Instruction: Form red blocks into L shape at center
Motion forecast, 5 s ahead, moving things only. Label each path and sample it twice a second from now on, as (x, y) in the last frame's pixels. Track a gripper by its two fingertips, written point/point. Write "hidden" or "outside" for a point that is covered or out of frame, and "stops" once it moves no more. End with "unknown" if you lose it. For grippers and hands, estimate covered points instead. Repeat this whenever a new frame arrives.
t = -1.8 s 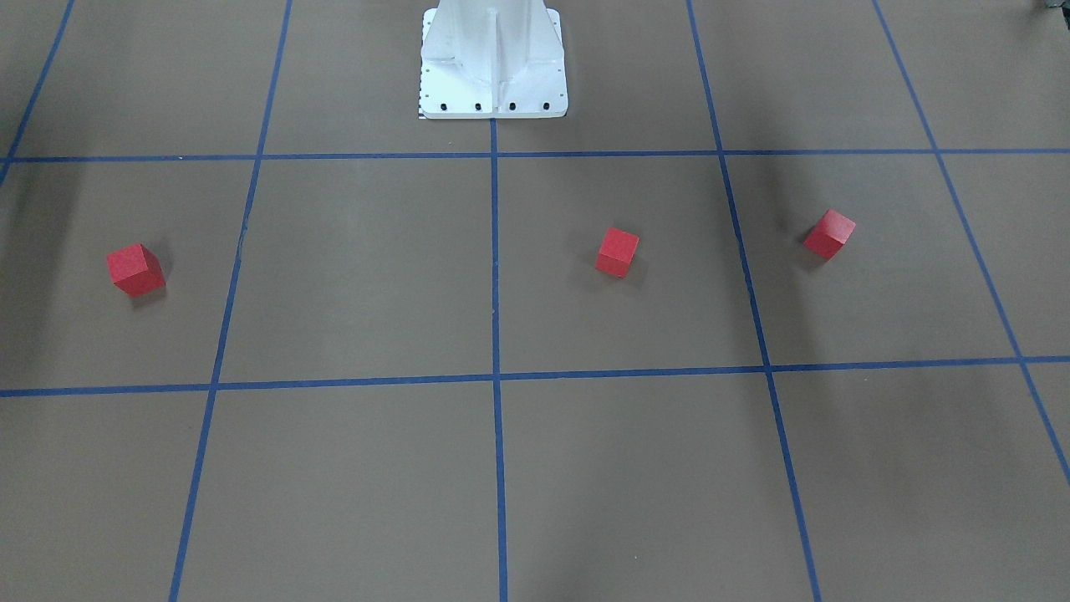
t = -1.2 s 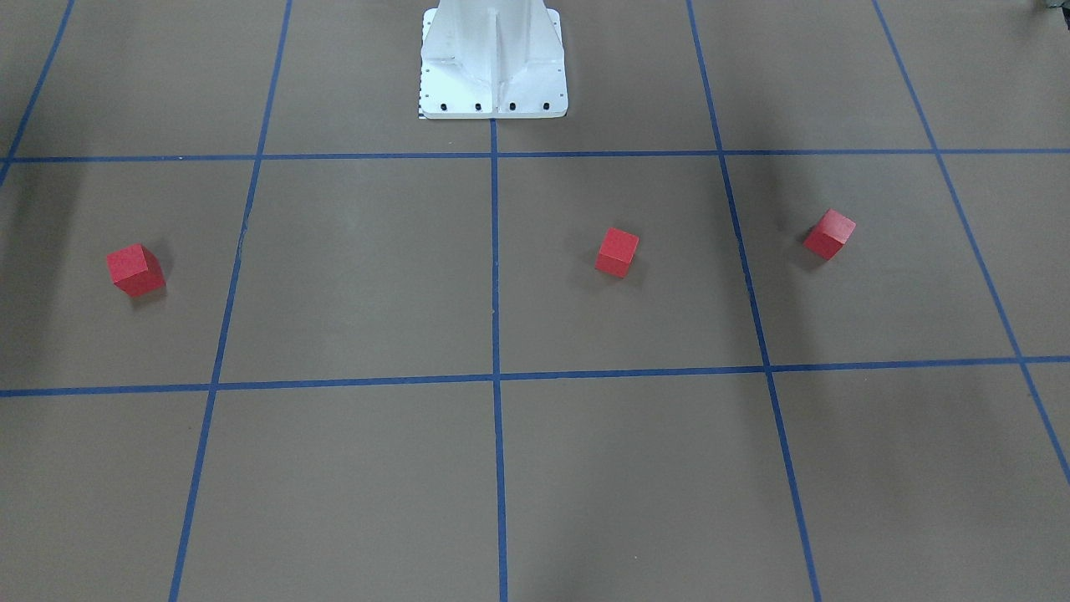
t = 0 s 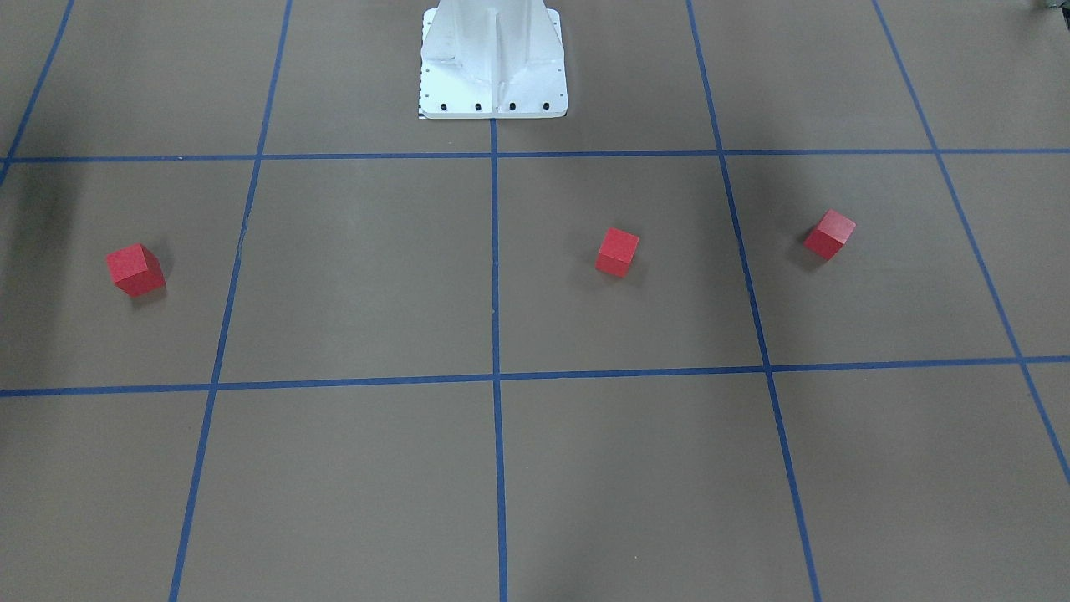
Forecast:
red cube: (135, 269) (135, 269) (135, 269) (135, 269) (135, 269) (135, 269) (139, 270) (153, 271) (252, 272) (352, 273) (406, 262)
robot's right gripper: outside outside (76, 261)/(9, 291) (142, 252)/(80, 277) (160, 252)/(100, 273) (158, 256)/(106, 275) (158, 259)/(111, 276) (161, 262)/(127, 275) (222, 276)/(187, 287) (370, 262)/(334, 268) (487, 238)/(453, 241)

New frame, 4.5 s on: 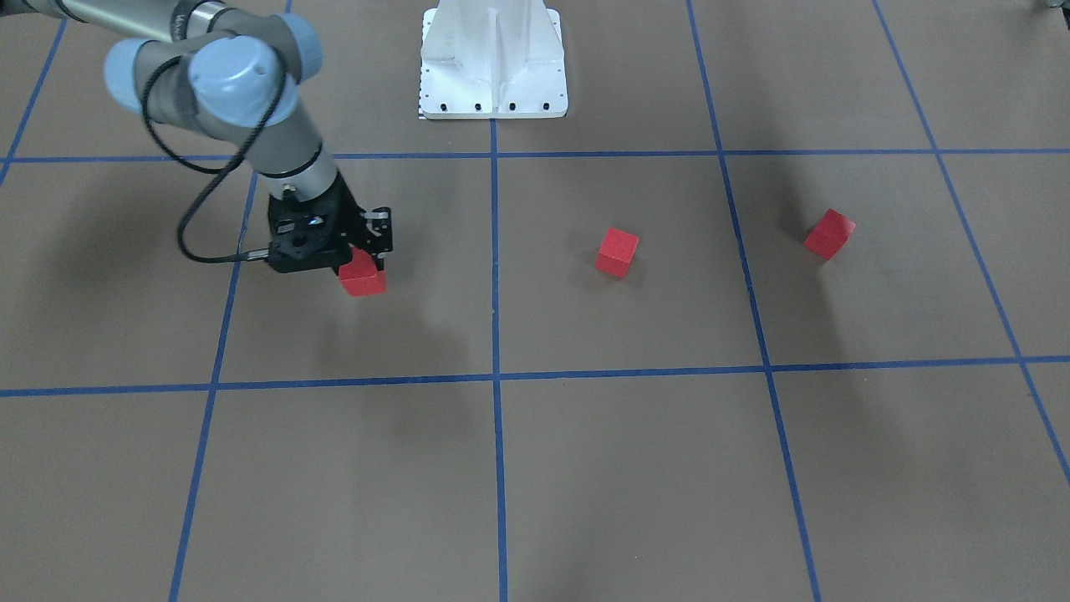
red cube: (361, 273) (410, 261) (459, 250) (497, 241) stops
robot's left gripper: outside outside outside outside outside outside outside/(1066, 281) (930, 305)/(866, 272) (751, 291)/(693, 264) (660, 262)/(607, 240) (640, 252)/(588, 231)
robot's right gripper: (383, 259)/(348, 265) (495, 237)/(461, 239) (518, 228)/(485, 230) (515, 228)/(483, 230) (517, 228)/(482, 229) (530, 224)/(472, 227) (477, 246)/(411, 252) (301, 295)/(225, 312) (109, 314)/(24, 340) (53, 312)/outside (52, 312)/outside

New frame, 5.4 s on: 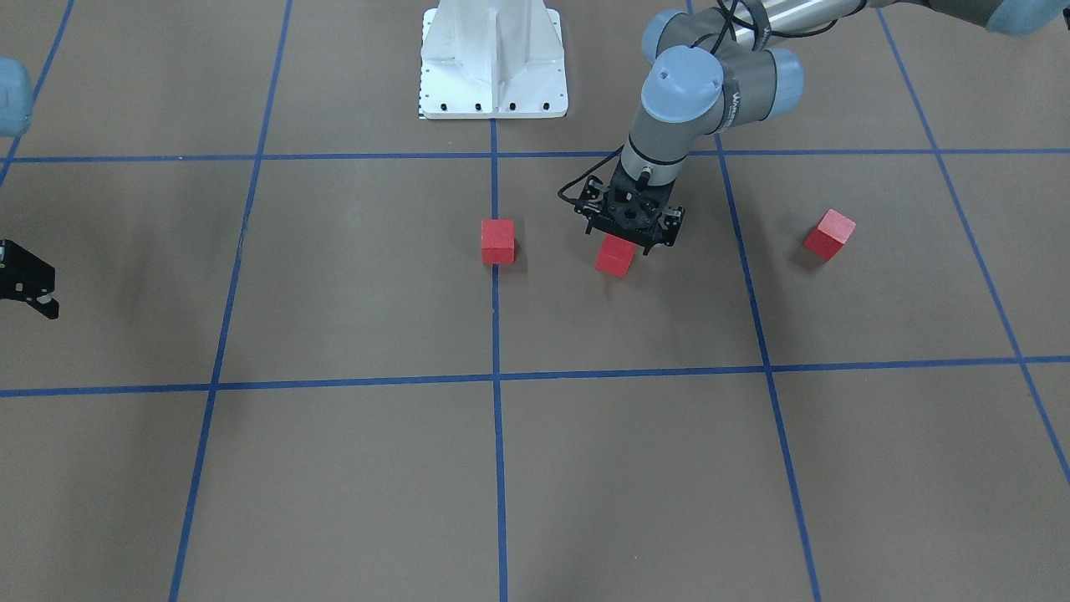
red cube: (617, 252) (616, 253) (615, 254) (614, 254) (599, 255) (554, 264) (501, 280) (496, 274) (493, 268) stops
robot's left gripper: (644, 254)/(591, 234) (643, 258)/(594, 240) (635, 258)/(600, 246) (633, 257)/(601, 246) (623, 258)/(591, 248) (568, 266)/(532, 261) (516, 280)/(481, 277) (506, 270)/(472, 268) stops

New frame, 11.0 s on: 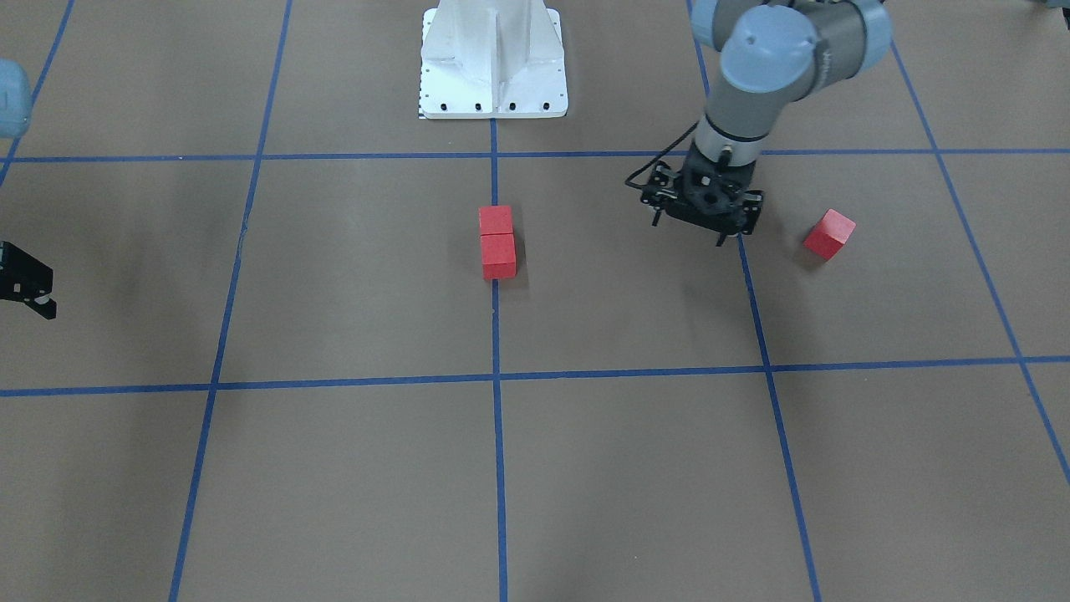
red cube: (829, 234) (829, 234) (829, 234) (829, 234) (829, 234) (829, 234) (829, 234) (828, 234) (826, 233) (793, 245) (747, 261)
robot's left gripper: (711, 244)/(653, 226) (841, 245)/(785, 216) (884, 238)/(829, 213) (883, 248)/(829, 226) (866, 244)/(814, 221) (853, 240)/(803, 215) (857, 235)/(809, 210) (850, 235)/(811, 215) (844, 235)/(815, 221) (821, 244)/(793, 228) (766, 266)/(739, 247)

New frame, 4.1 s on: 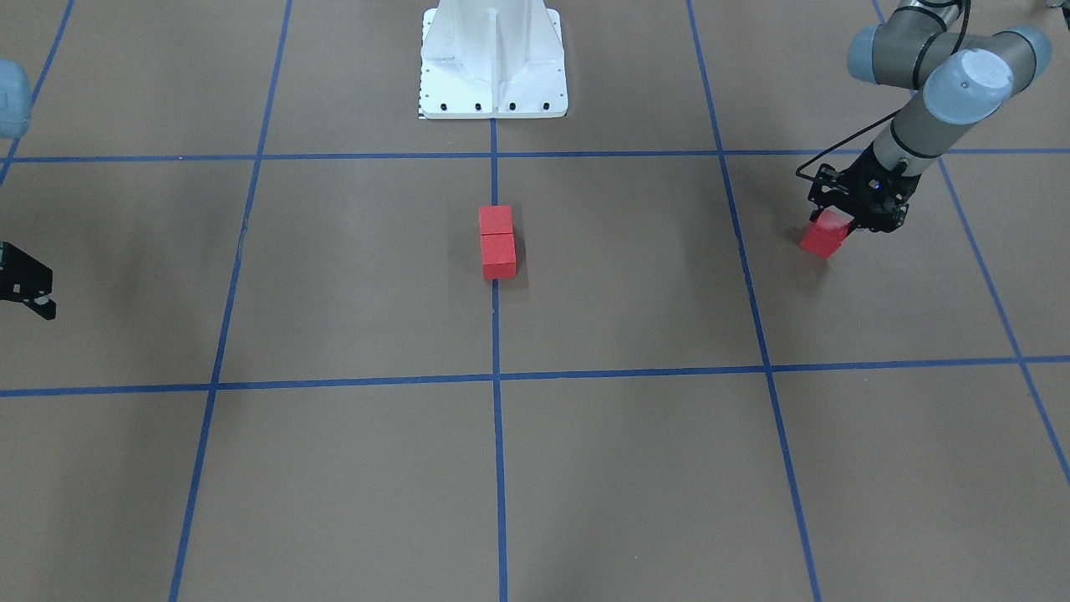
red cube: (826, 232) (780, 250) (735, 261) (689, 261) (664, 257) (641, 253) (597, 246) (566, 244) (545, 248) (533, 249) (532, 248)
robot's left gripper: (842, 236)/(814, 221) (808, 250)/(780, 233) (751, 271)/(723, 250) (711, 270)/(685, 246) (673, 258)/(651, 230) (660, 268)/(644, 237) (620, 269)/(611, 241) (563, 268)/(559, 239) (550, 269)/(549, 240) stops

